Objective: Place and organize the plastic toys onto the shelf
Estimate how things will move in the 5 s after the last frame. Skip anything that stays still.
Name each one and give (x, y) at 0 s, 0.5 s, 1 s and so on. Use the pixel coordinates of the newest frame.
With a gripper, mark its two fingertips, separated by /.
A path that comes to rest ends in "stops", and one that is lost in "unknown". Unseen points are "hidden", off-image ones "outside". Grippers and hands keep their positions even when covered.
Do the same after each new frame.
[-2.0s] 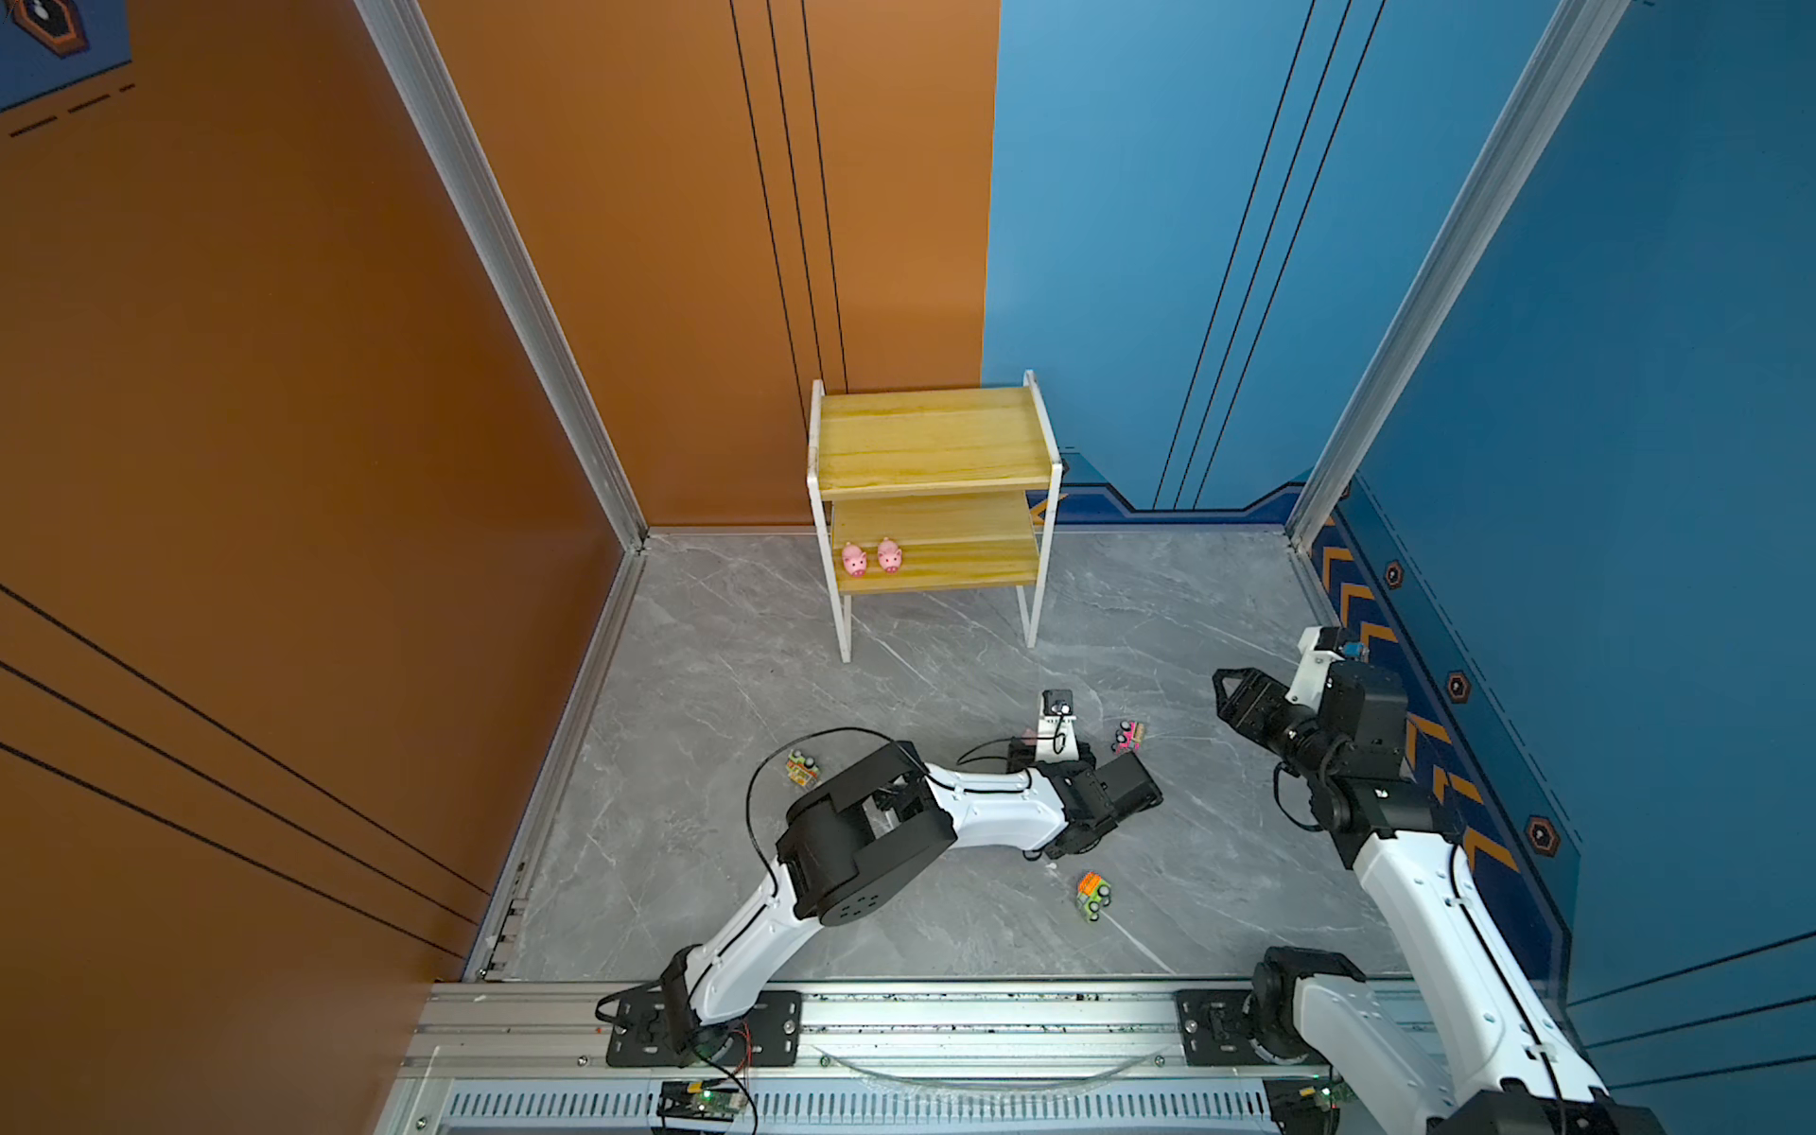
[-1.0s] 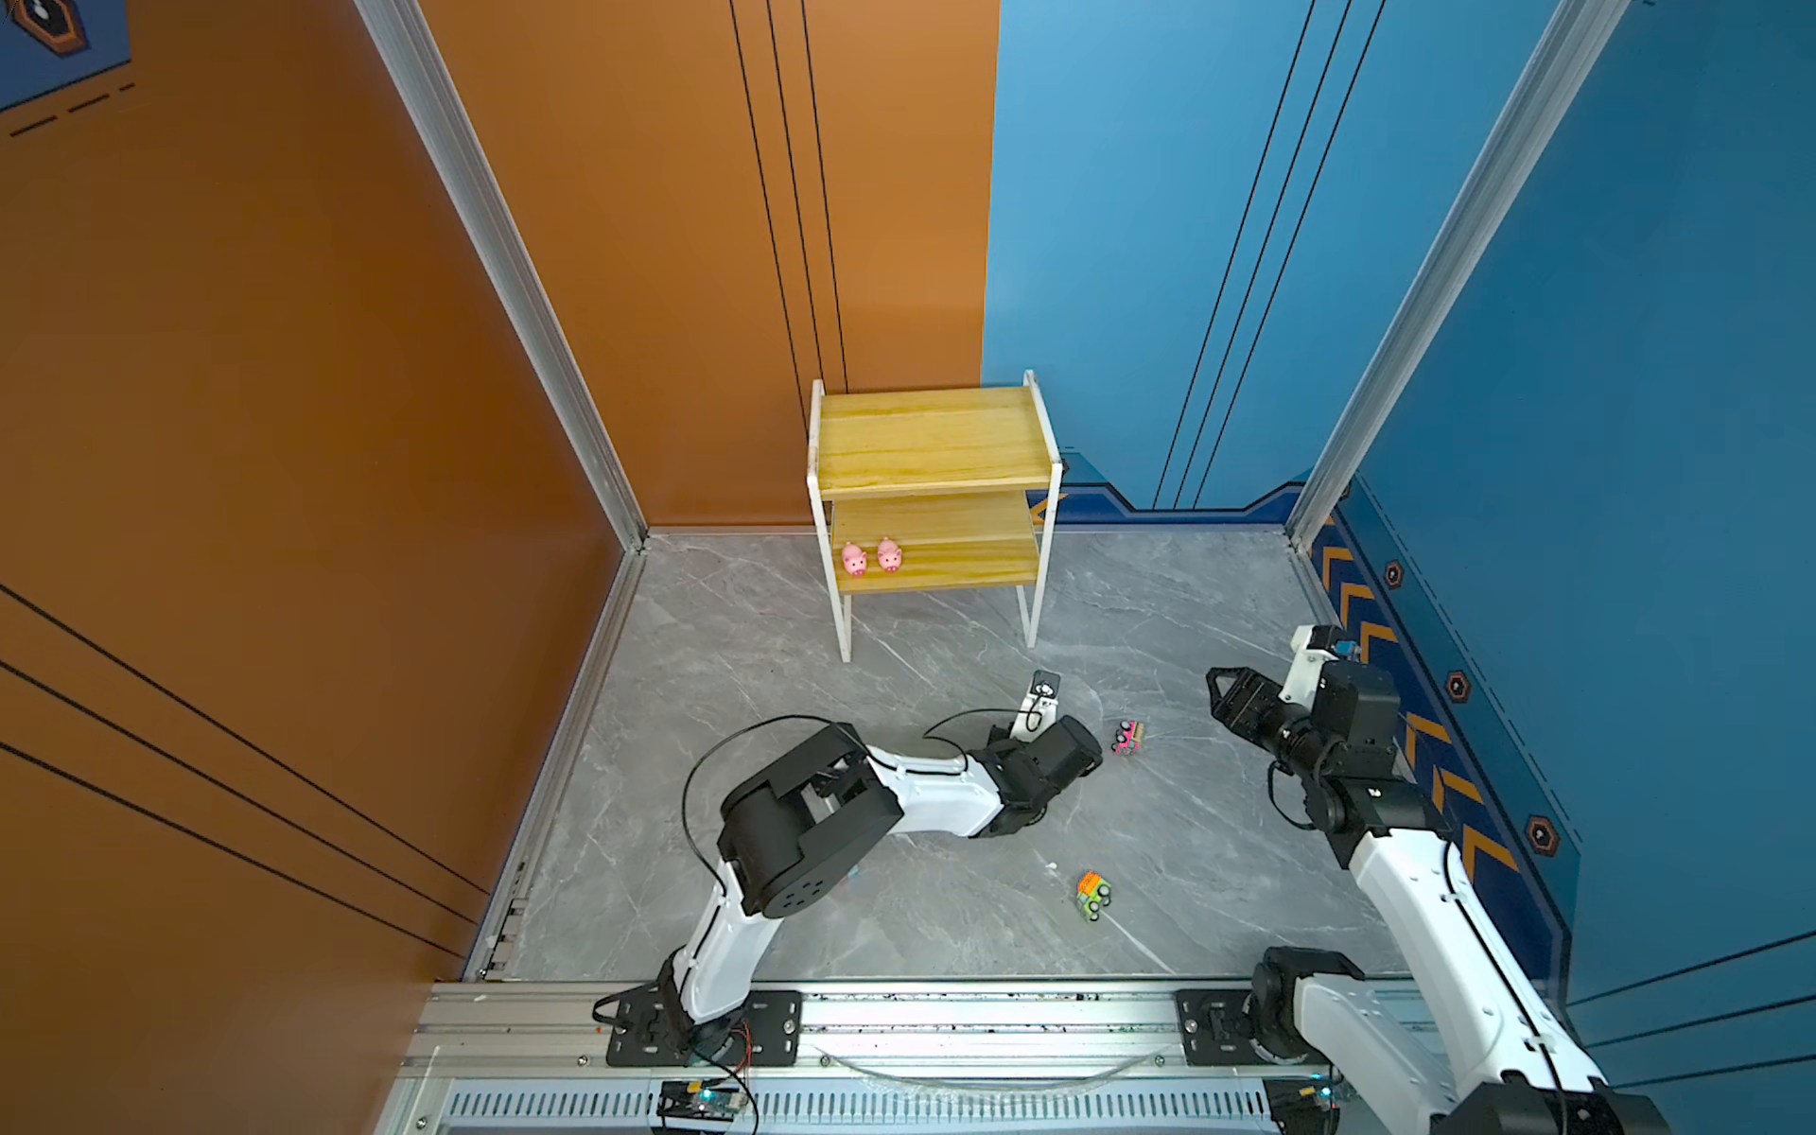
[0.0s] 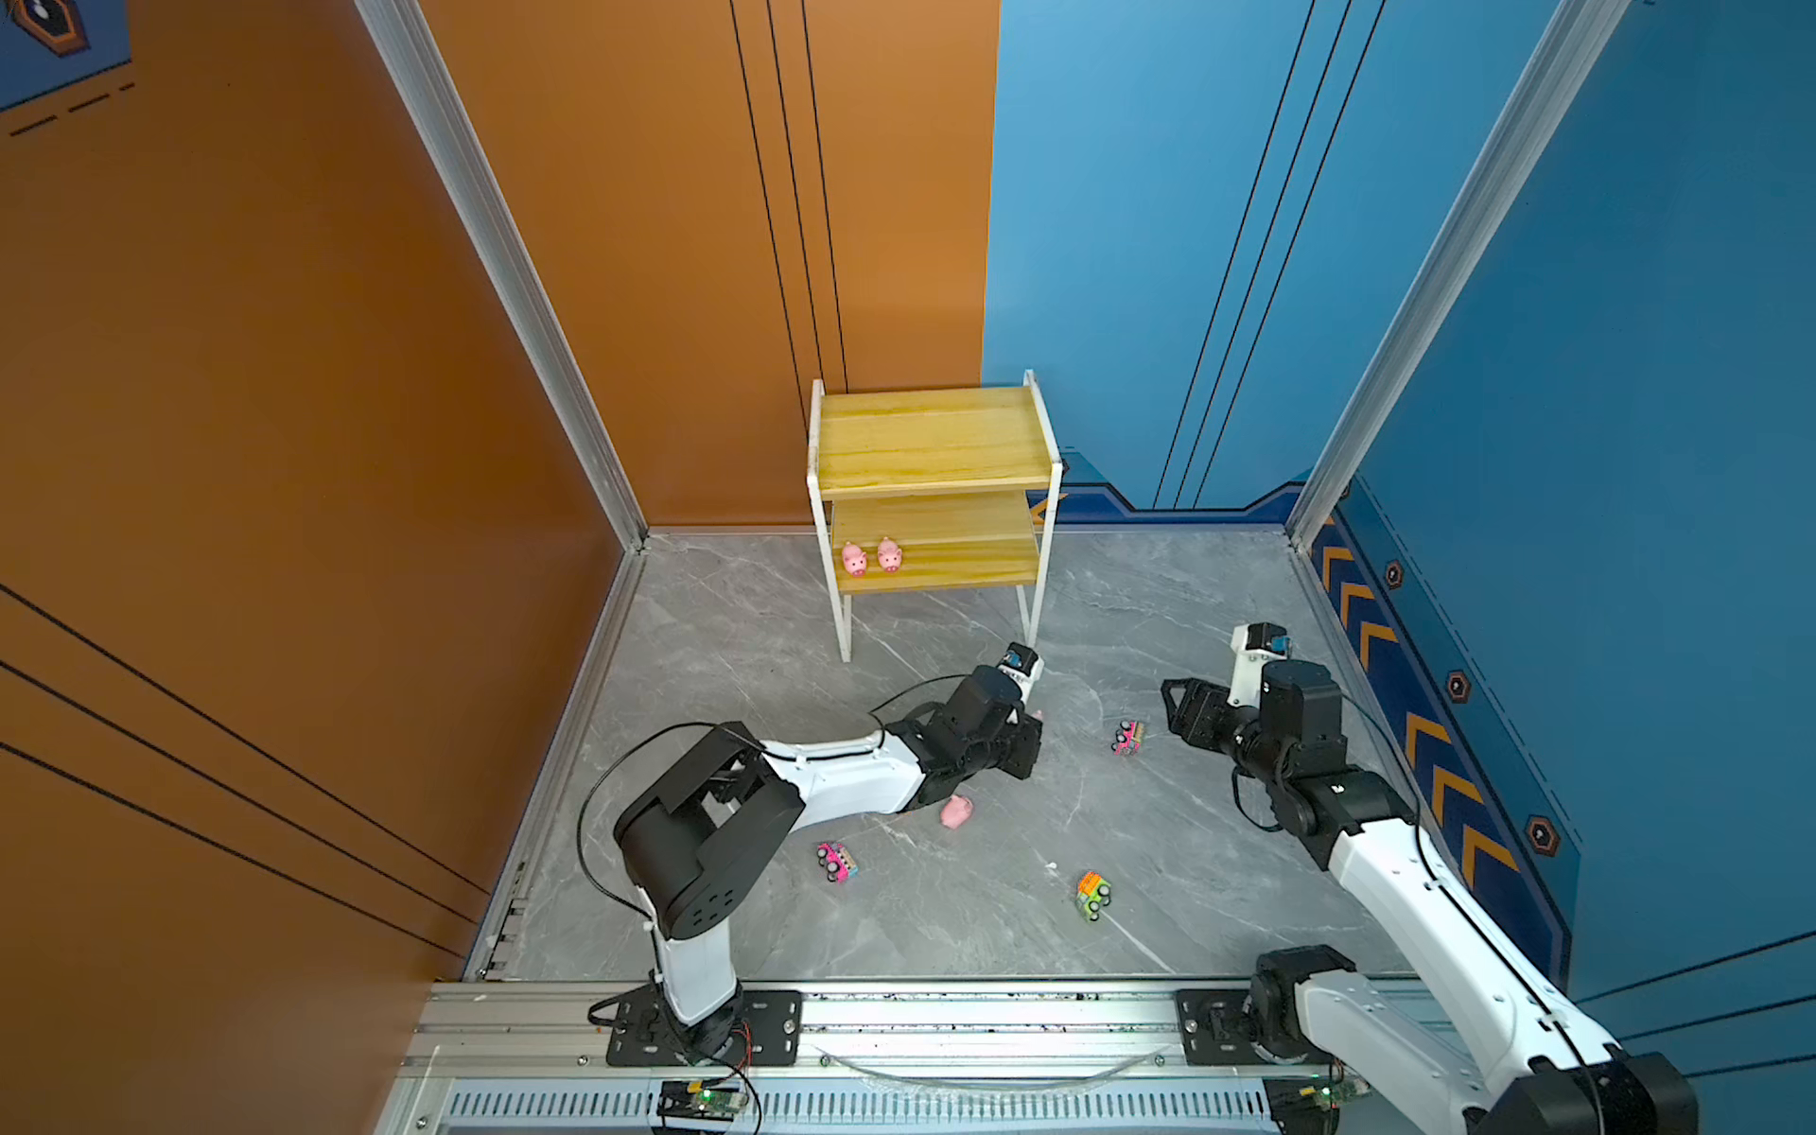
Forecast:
pink toy pig: hidden hidden hidden hidden (1054, 745) (1058, 748) (1038, 707) hidden hidden hidden hidden
robot's left gripper: (1035, 726)/(1042, 730) (1059, 742)/(1069, 748) (1051, 735)/(1079, 750) (1036, 739)/(1070, 756) (1040, 745)/(1064, 758) (1055, 756)/(1064, 761) (1039, 726)/(1048, 731) (988, 619)/(999, 621) (955, 580)/(967, 581) (948, 578)/(959, 578) (947, 569)/(957, 570)
robot's right gripper: (1164, 686)/(1204, 696) (1158, 690)/(1199, 700) (1158, 688)/(1201, 698) (1160, 686)/(1204, 695) (1161, 686)/(1205, 695) (1163, 686)/(1207, 695) (1160, 686)/(1204, 695) (1134, 694)/(1179, 696) (1090, 714)/(1138, 696) (1079, 725)/(1128, 698) (1076, 727)/(1125, 698)

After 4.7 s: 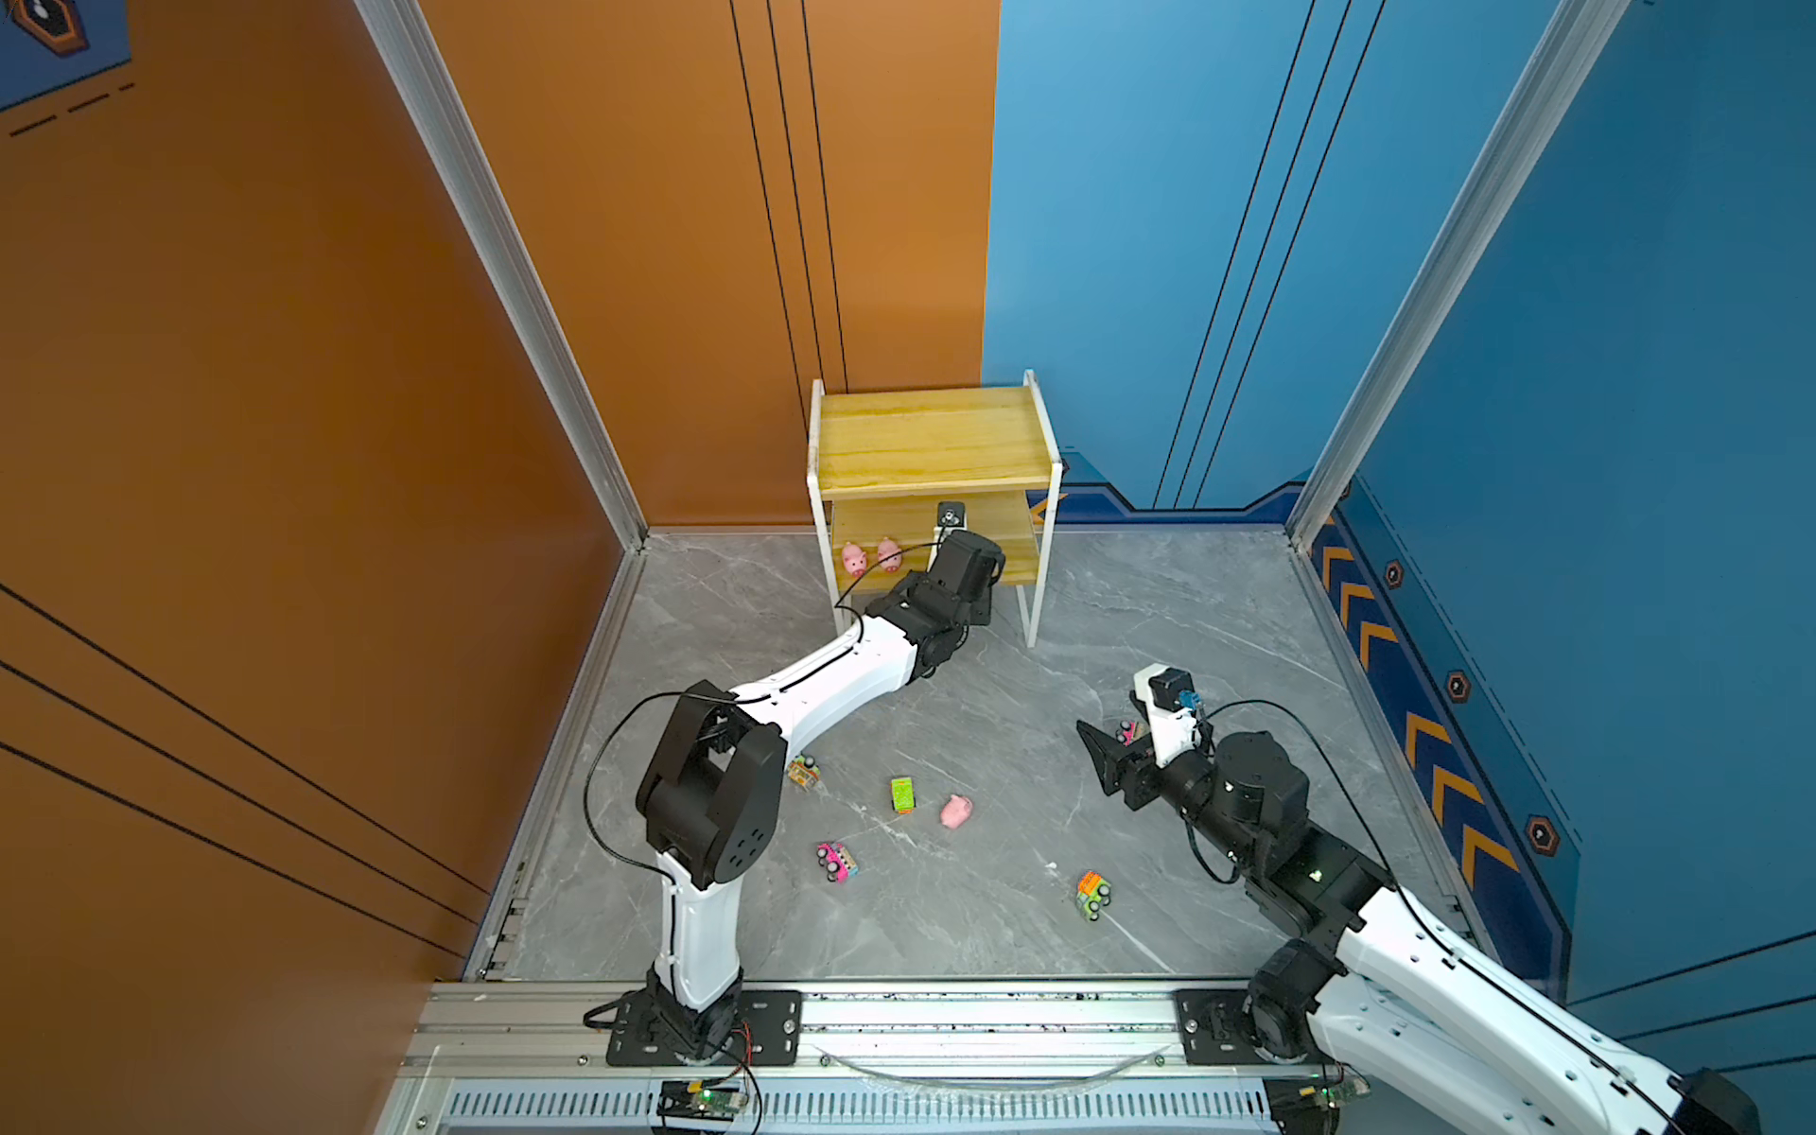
robot's left gripper: (949, 575)/(960, 575) (943, 565)/(954, 565) (933, 554)/(946, 554) (923, 554)/(951, 554) (927, 556)/(966, 558) (930, 561)/(980, 563) (923, 620)/(978, 626) (890, 747)/(942, 761) (948, 806)/(987, 828) stops

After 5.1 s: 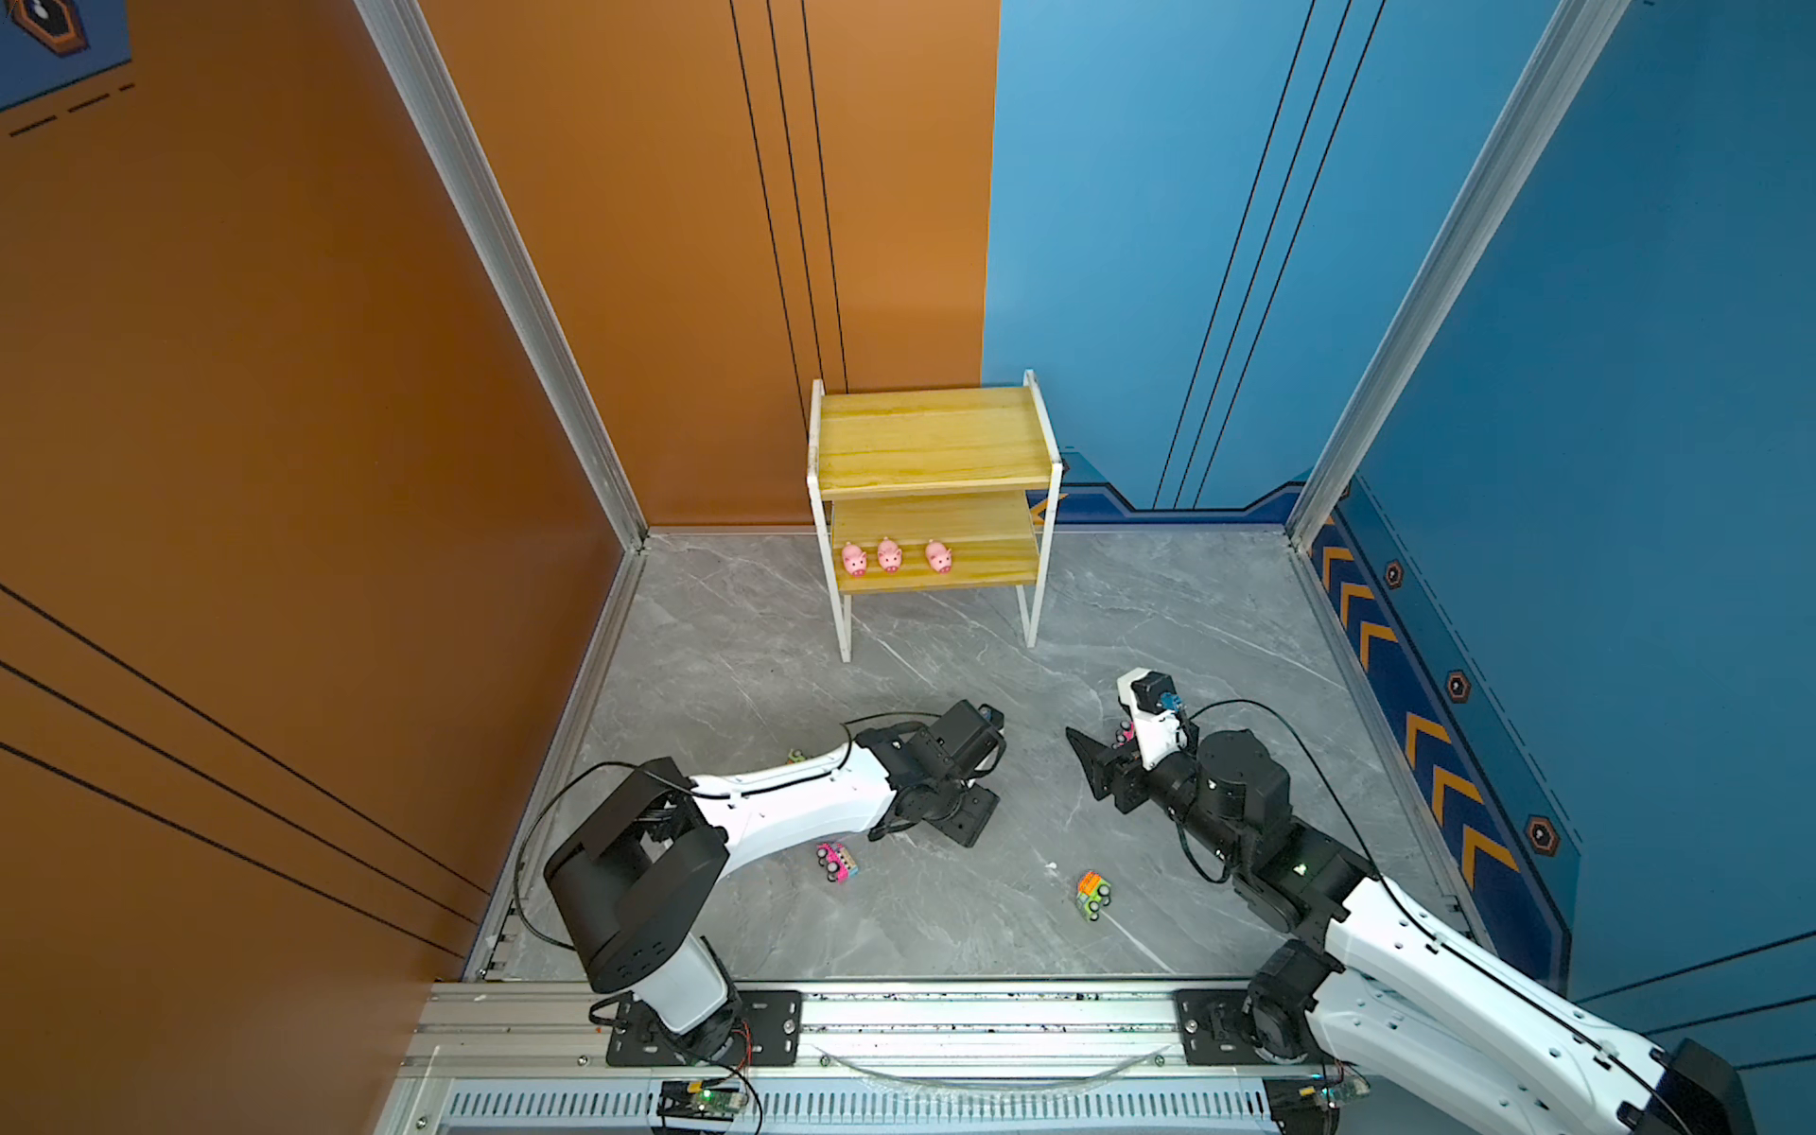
robot's left gripper: (944, 791)/(984, 817) (949, 805)/(978, 827) (983, 792)/(999, 806) (1026, 786)/(1043, 803) (1017, 787)/(1047, 815) (1005, 788)/(1035, 818) (990, 776)/(1021, 803) (967, 755)/(1000, 776) (987, 743)/(1021, 760) (969, 720)/(1012, 735) (1014, 785)/(1062, 798)
robot's right gripper: (1068, 732)/(1117, 702) (1068, 732)/(1117, 702) (1072, 727)/(1123, 699) (1110, 703)/(1166, 686) stops

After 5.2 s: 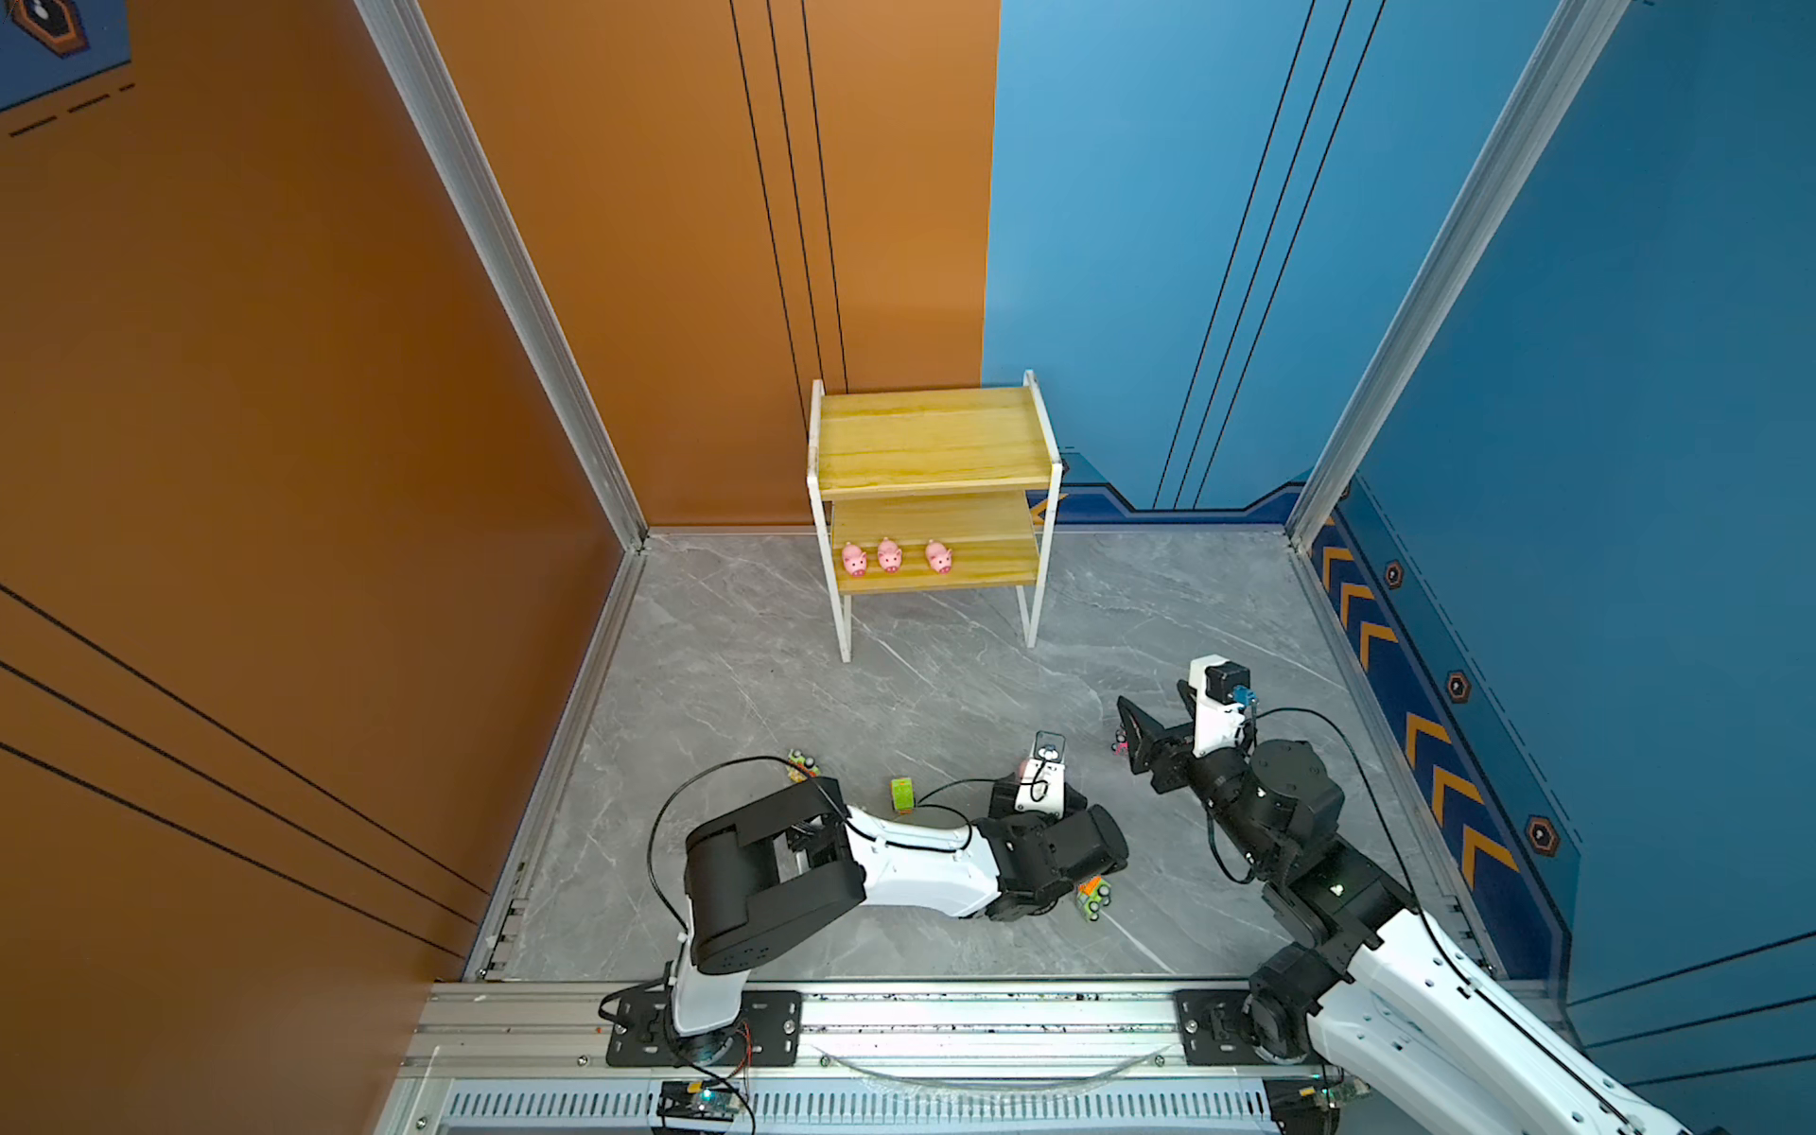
pink toy pig: (1030, 775) (1030, 775) hidden hidden (1030, 775) hidden hidden hidden (1017, 731) (988, 625) (993, 576)
robot's left gripper: (1017, 779)/(1065, 789) (1021, 796)/(1063, 808) (1017, 791)/(1043, 796) (1020, 787)/(1025, 789) (1013, 775)/(1044, 787) (1018, 772)/(1049, 783) (1012, 770)/(1037, 777) (1022, 767)/(1032, 769) (1013, 740)/(1021, 742) (984, 637)/(992, 638) (992, 586)/(1001, 587)

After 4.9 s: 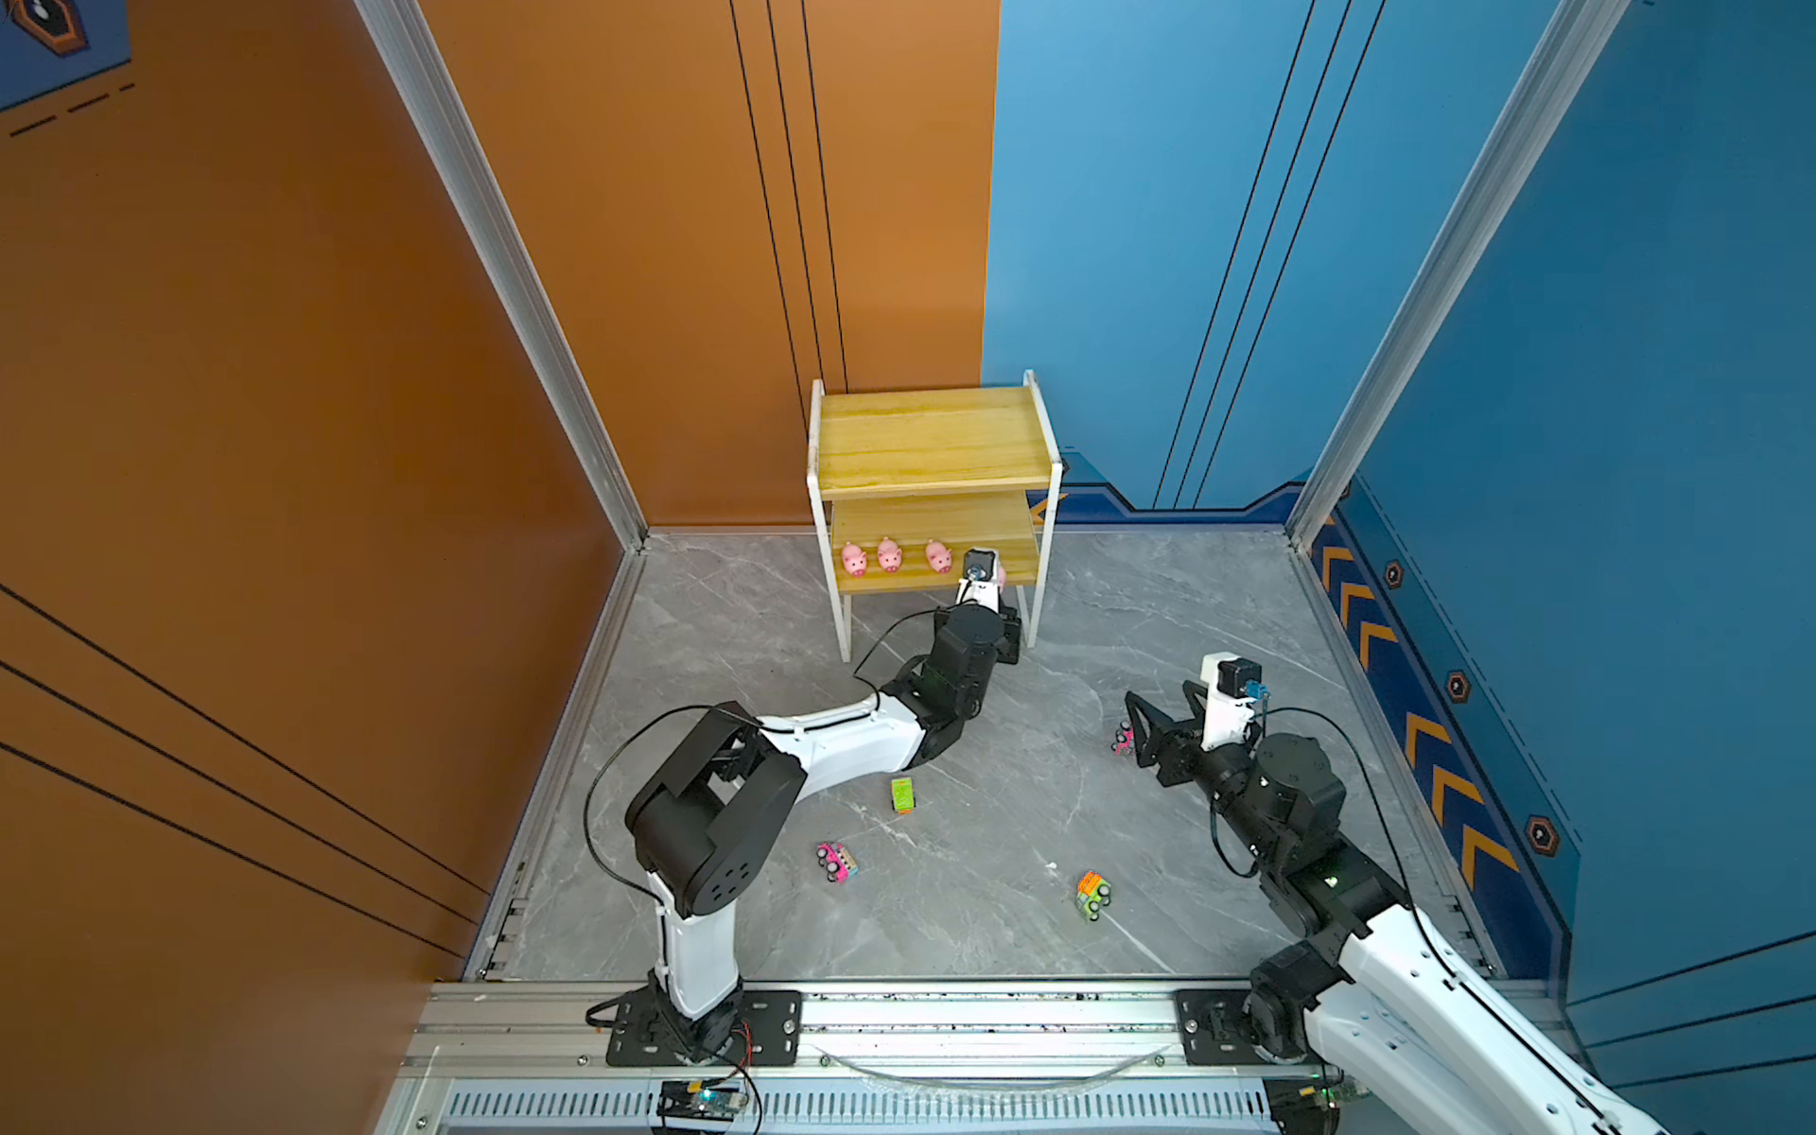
robot's left gripper: (989, 587)/(998, 589) (996, 569)/(1004, 571) (1001, 563)/(1009, 564) (1003, 555)/(1011, 556) (997, 556)/(1013, 558) (982, 563)/(1020, 566) (947, 641)/(1004, 646) (870, 738)/(932, 742) (786, 768)/(861, 754) (755, 780)/(824, 751) (778, 805)/(849, 784)
robot's right gripper: (1128, 696)/(1181, 686) (1128, 696)/(1182, 686) (1128, 697)/(1181, 687) (1125, 697)/(1178, 687) (1124, 697)/(1176, 686) (1124, 697)/(1176, 687) (1118, 702)/(1170, 691) (1105, 704)/(1157, 694) (1047, 748)/(1101, 728) (932, 810)/(981, 772) (958, 801)/(1012, 773)

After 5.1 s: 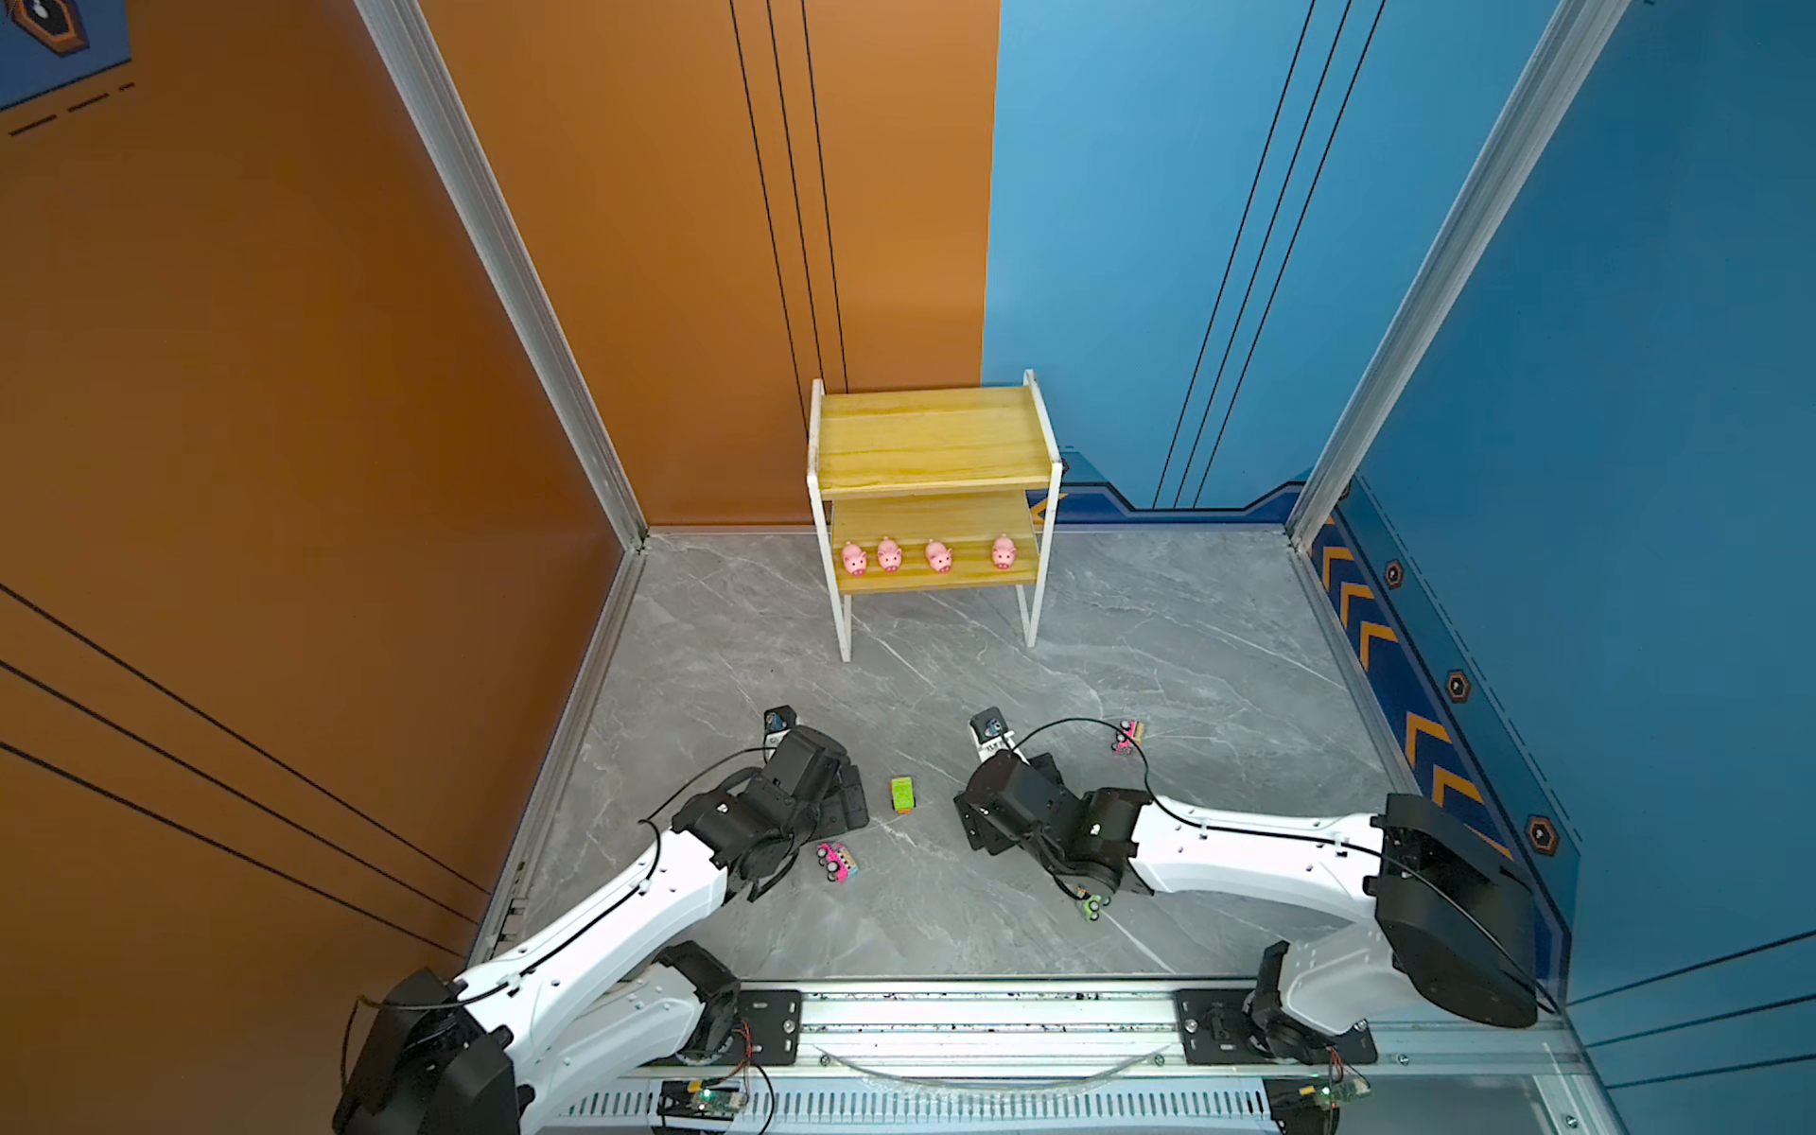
robot's left gripper: (784, 807)/(856, 790) (784, 773)/(855, 754) (783, 762)/(854, 743) (784, 715)/(860, 704) (767, 681)/(845, 673) (755, 685)/(833, 679) (758, 692)/(833, 685) (783, 695)/(853, 692) (782, 690)/(851, 687) stops
robot's right gripper: (961, 798)/(1016, 771) (908, 816)/(960, 788) (885, 816)/(937, 789) (898, 803)/(948, 781) (928, 785)/(979, 768) (935, 758)/(985, 745) (909, 740)/(957, 726) (919, 780)/(968, 755) (889, 793)/(938, 767) (880, 770)/(922, 751) (884, 760)/(905, 750)

